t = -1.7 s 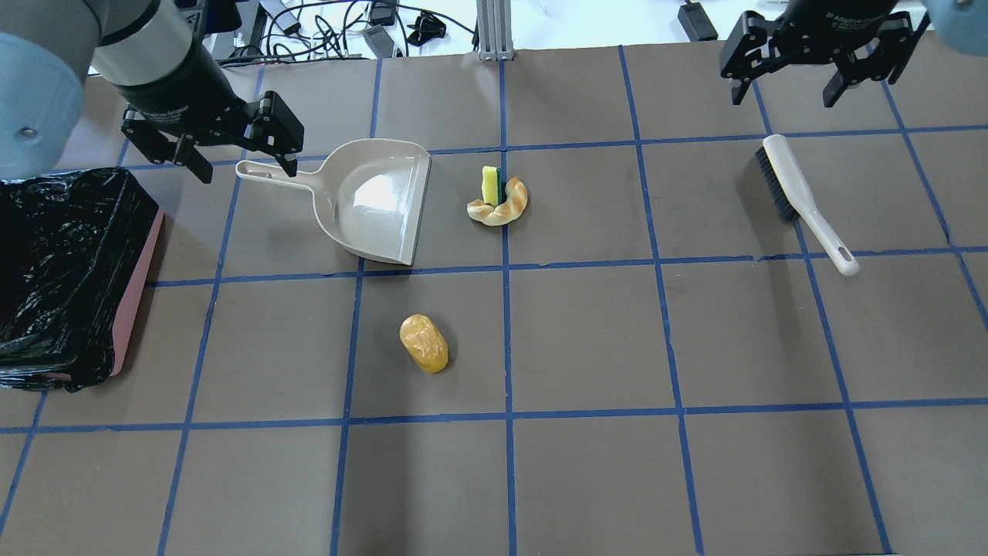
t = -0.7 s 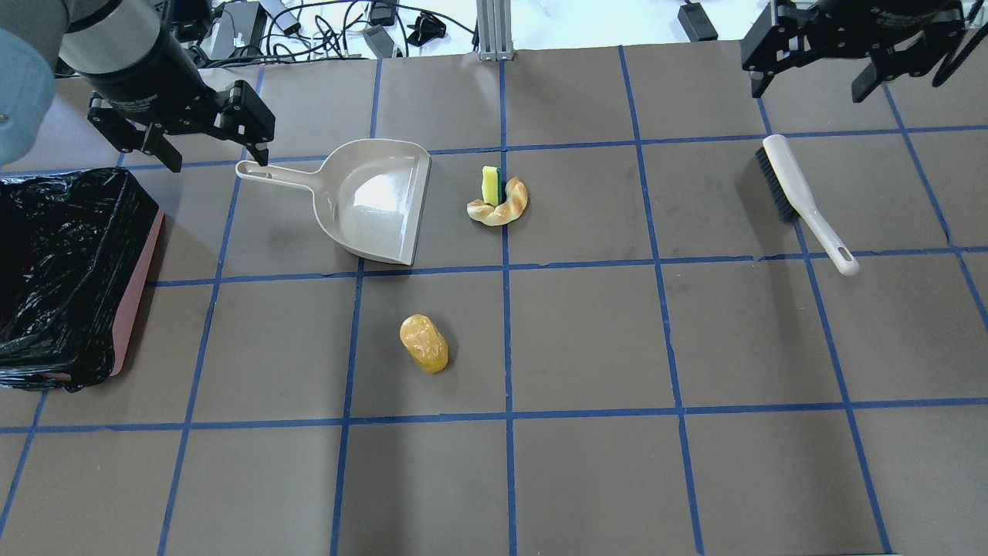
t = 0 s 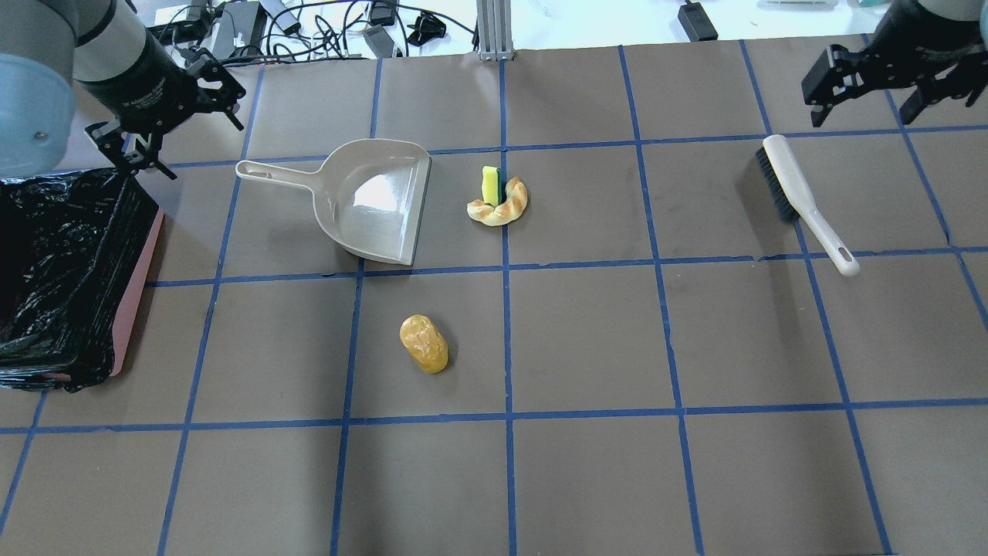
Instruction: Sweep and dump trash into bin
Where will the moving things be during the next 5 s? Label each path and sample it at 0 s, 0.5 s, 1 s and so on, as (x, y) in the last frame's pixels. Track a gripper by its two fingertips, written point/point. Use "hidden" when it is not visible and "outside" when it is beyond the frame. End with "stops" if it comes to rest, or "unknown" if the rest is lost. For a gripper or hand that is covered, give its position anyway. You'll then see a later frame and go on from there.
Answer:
beige dustpan: (358, 198) (358, 198) (358, 198) (358, 198) (358, 198) (360, 187) (361, 175) (364, 170) (380, 170) stops
white hand brush with black bristles: (803, 199) (803, 199) (803, 199) (803, 199) (803, 199) (792, 187) (767, 172) (659, 173) (570, 194) (513, 190) (455, 186)
yellow and green sponge: (492, 185) (492, 185) (492, 185) (492, 185) (492, 185) (492, 185) (492, 185) (492, 185) (488, 184) (458, 178) (428, 172)
robot's left gripper: (177, 172)/(238, 128) (187, 200)/(220, 145) (248, 196)/(260, 146) (261, 191)/(268, 144) (267, 189)/(273, 143) (270, 191)/(276, 148) (279, 178)/(281, 160) (278, 165)/(280, 147) (298, 168)/(300, 151) stops
robot's right gripper: (812, 120)/(894, 118) (807, 196)/(872, 187) (810, 227)/(868, 214) (809, 244)/(864, 233) (806, 254)/(854, 245) (822, 252)/(839, 249) (783, 226)/(800, 224) (657, 220)/(674, 221) (559, 243)/(575, 247) (486, 240)/(501, 246) (400, 221)/(414, 229)

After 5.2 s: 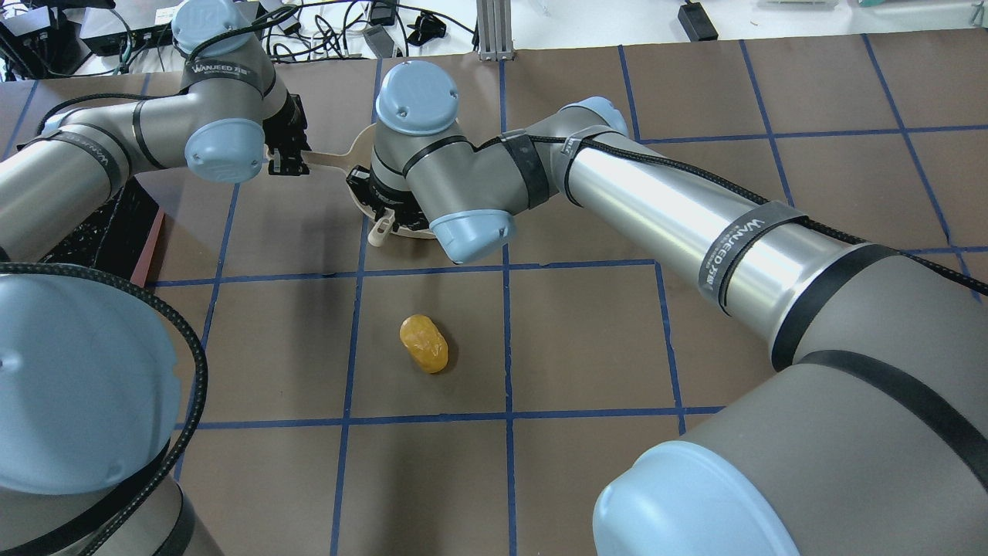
beige dustpan: (386, 176) (367, 197) (349, 226) (336, 271) (329, 285) (323, 296) (329, 296) (333, 290) (304, 244) (275, 198) (202, 171)
white hand brush with black bristles: (404, 179) (439, 199) (461, 237) (453, 312) (430, 327) (405, 336) (385, 312) (375, 290) (499, 228) (623, 165) (727, 141)
yellow and green sponge: hidden hidden (359, 220) (342, 267) hidden hidden hidden hidden hidden hidden (204, 160)
curved croissant: hidden hidden (366, 243) (350, 288) (341, 305) (332, 319) hidden hidden hidden hidden (215, 181)
yellow-brown potato: (425, 343) (425, 343) (425, 343) hidden hidden hidden hidden (344, 337) (311, 291) (278, 245) (201, 219)
robot's left gripper: (304, 172)/(307, 155) (292, 172)/(296, 155) (268, 205)/(274, 187) (246, 246)/(254, 228) (230, 274)/(238, 256) (239, 277)/(246, 259) (247, 274)/(254, 256) (251, 270)/(258, 252) (254, 245)/(260, 227) (209, 186)/(216, 167) (93, 152)/(101, 131)
robot's right gripper: (380, 217)/(395, 225) (413, 220)/(429, 227) (461, 285)/(477, 290) (427, 364)/(444, 370) (394, 397)/(409, 405) (378, 383)/(393, 391) (349, 352)/(364, 360) (340, 336)/(355, 345) (436, 290)/(452, 295) (582, 203)/(600, 206) (735, 181)/(752, 181)

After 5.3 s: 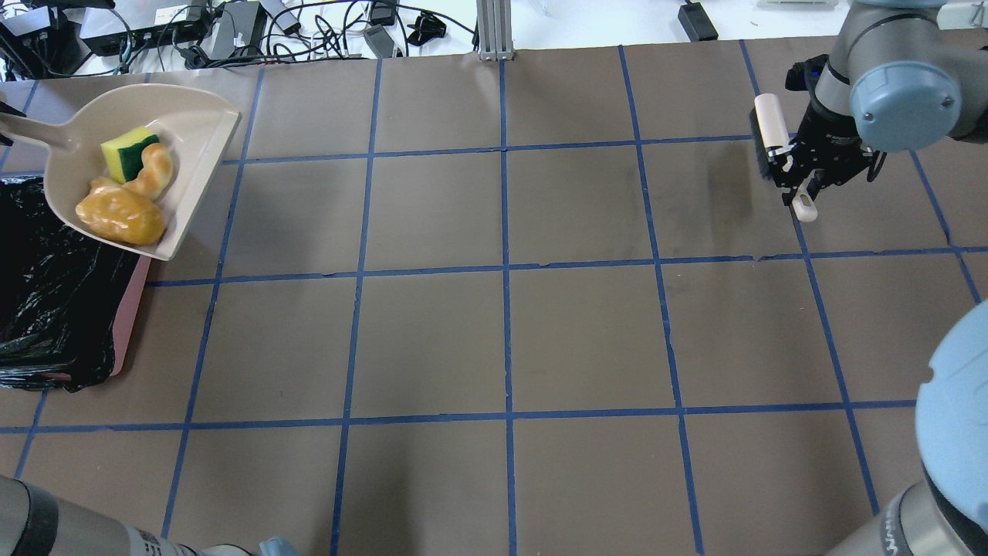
beige dustpan: (127, 165) (54, 178) (24, 182) (18, 173) (12, 165) (12, 152) (17, 145) (22, 139) (60, 137) (141, 139) (259, 138)
white hand brush with black bristles: (780, 153) (792, 180) (794, 186) (797, 194) (801, 202) stops
yellow and green sponge: (130, 153) (51, 163) (20, 167) (21, 170) (21, 173) (90, 225) (100, 227) stops
curved croissant: (140, 176) (61, 186) (31, 190) (24, 194) (18, 199) (67, 251) hidden hidden hidden hidden hidden
yellow-brown potato: (120, 216) (37, 229) (11, 234) (6, 225) (2, 215) (34, 277) hidden hidden hidden hidden hidden
robot's left gripper: (10, 143)/(20, 121) outside outside outside outside outside outside outside outside (24, 68)/(39, 48) (151, 108)/(158, 87)
robot's right gripper: (786, 201)/(803, 201) (803, 228)/(820, 227) (805, 233)/(823, 232) (807, 236)/(824, 235) (807, 236)/(853, 233) (840, 220)/(896, 214) (905, 221)/outside (880, 154)/(979, 152) (736, 123)/(824, 119) (659, 166)/(742, 154) (623, 161)/(708, 158)

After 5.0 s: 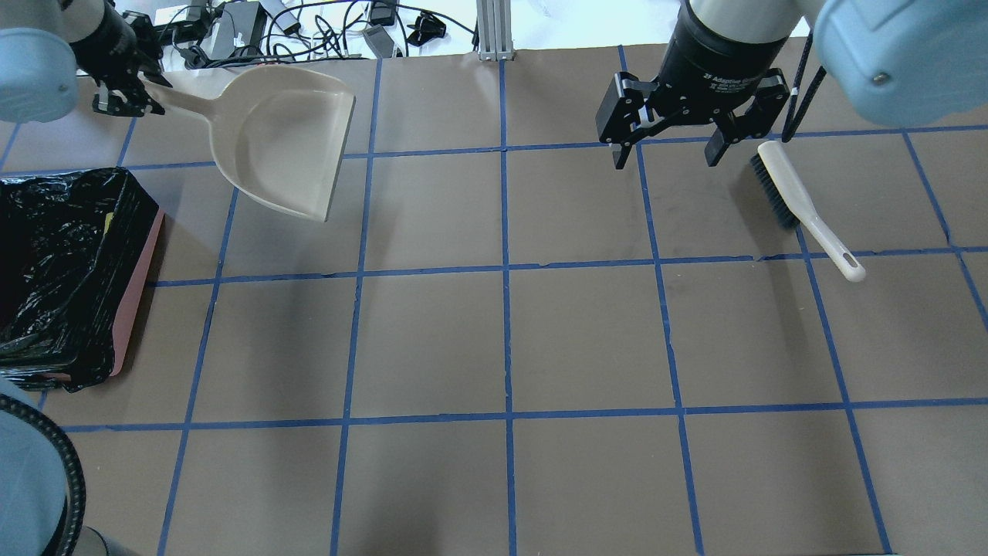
beige dustpan: (269, 137) (314, 166) (335, 183) (343, 187) stops
robot's left gripper: (158, 111)/(165, 90) (220, 156)/(224, 138) (248, 178)/(252, 161) (258, 180)/(262, 163) (259, 182)/(263, 164) (250, 179)/(261, 142) (216, 140)/(259, 101) (216, 134)/(284, 120) (259, 145)/(332, 138) (246, 153)/(322, 153) (222, 156)/(300, 158)
robot's right gripper: (622, 161)/(706, 159) (624, 164)/(708, 167) (622, 181)/(706, 183) (620, 198)/(701, 200) (622, 186)/(704, 188) (626, 174)/(709, 177) (628, 160)/(712, 162) stops

